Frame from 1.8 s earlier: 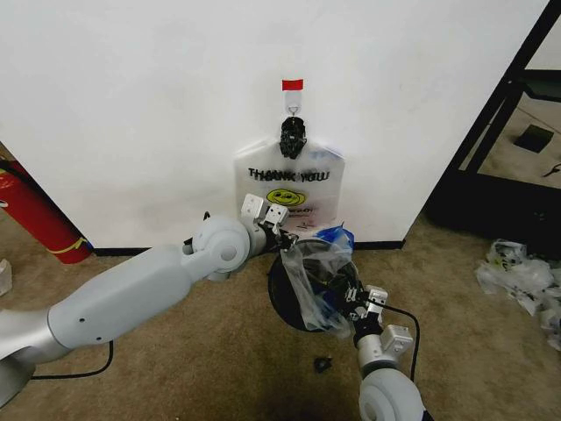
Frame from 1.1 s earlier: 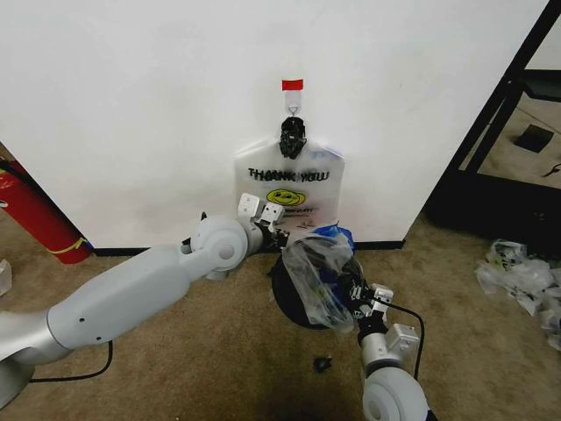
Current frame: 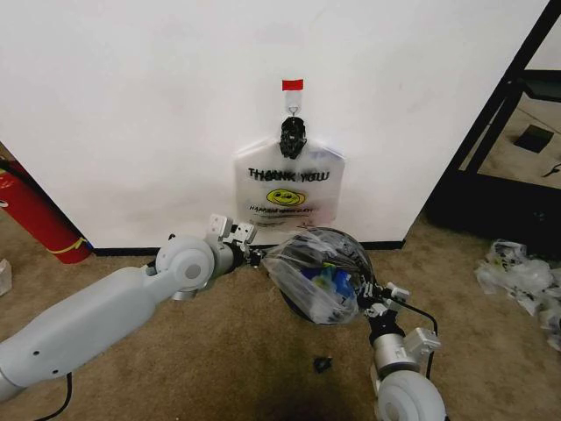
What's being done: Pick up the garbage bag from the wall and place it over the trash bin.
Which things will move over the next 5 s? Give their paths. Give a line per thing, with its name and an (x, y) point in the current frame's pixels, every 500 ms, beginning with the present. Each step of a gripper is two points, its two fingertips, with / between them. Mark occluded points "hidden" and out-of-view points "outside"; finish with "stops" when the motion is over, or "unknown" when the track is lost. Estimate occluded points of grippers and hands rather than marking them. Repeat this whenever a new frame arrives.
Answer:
clear plastic bag with blue tape: (316, 275) (317, 277) (323, 281) stops
robot's left gripper: (264, 252)/(264, 252) (248, 233)/(267, 239) (299, 255)/(332, 274) (317, 264)/(341, 274) (321, 281)/(342, 291) (319, 274)/(338, 282) (312, 280)/(327, 287) (322, 287)/(322, 287) (307, 295)/(307, 295) (297, 311)/(297, 311) (297, 331)/(297, 331)

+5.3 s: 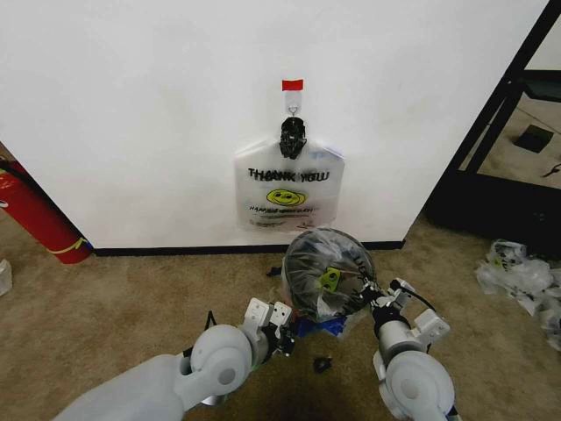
robot's left gripper: (294, 331)/(294, 331) (288, 325)/(298, 332) (287, 323)/(316, 340) (288, 322)/(314, 334) (303, 327)/(310, 331) (310, 333)/(311, 333) (316, 336)/(316, 336) (318, 337)/(319, 338) (284, 326)/(304, 338) (286, 266)/(306, 275) (322, 261)/(322, 261)

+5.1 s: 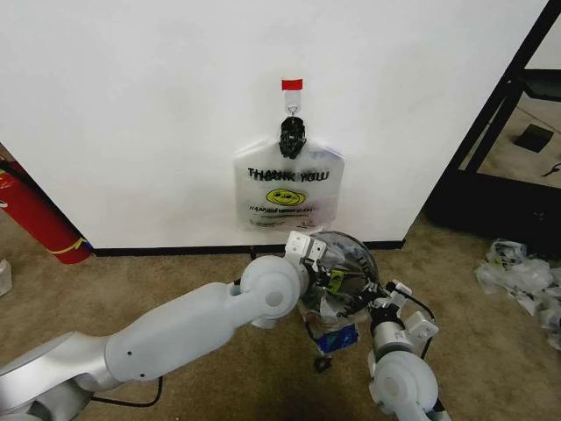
clear plastic bag with blue tape: (334, 289) (333, 289) (330, 289) (327, 290) (325, 292) (323, 291) (323, 291) (323, 290) (323, 291) (322, 293) (325, 288)
red and black trash bin: (334, 283) (333, 283) (330, 283) (327, 284) (325, 286) (323, 285) (323, 285) (323, 285) (323, 285) (322, 287) (325, 282)
robot's left gripper: (325, 264)/(325, 264) (327, 273)/(327, 273) (321, 285)/(321, 285) (323, 286)/(323, 286) (331, 285)/(331, 285) (321, 281)/(321, 281) (317, 282)/(318, 282) (325, 285)/(326, 285) (319, 293)/(319, 294) (323, 291)/(323, 291) (350, 274)/(350, 274)

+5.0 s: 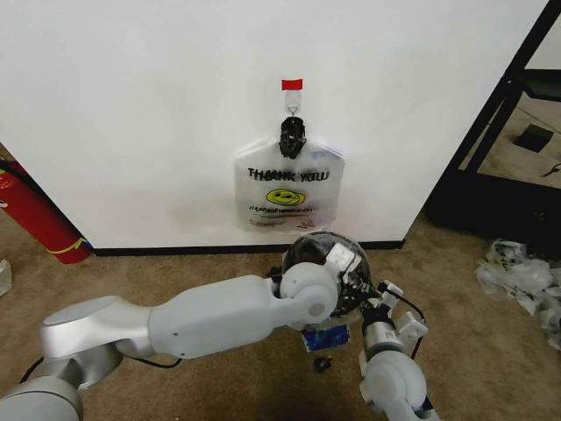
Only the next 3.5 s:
clear plastic bag with blue tape: (325, 288) (309, 286) (297, 291) (293, 289) (293, 295) (294, 300) stops
red and black trash bin: (325, 282) (309, 282) (297, 287) (292, 286) (292, 292) (293, 296) stops
robot's left gripper: (350, 274)/(350, 274) (297, 236)/(297, 236) (217, 238)/(217, 238) (171, 254)/(181, 254) (157, 259)/(189, 258) (155, 263)/(195, 261) (175, 267)/(215, 268) (174, 267)/(216, 268)
robot's right gripper: (362, 274)/(362, 274) (341, 271)/(341, 271) (328, 272)/(327, 272) (325, 272)/(325, 271) (330, 281)/(320, 274) (347, 279)/(322, 269) (418, 258)/(376, 258) (475, 292)/(423, 287)

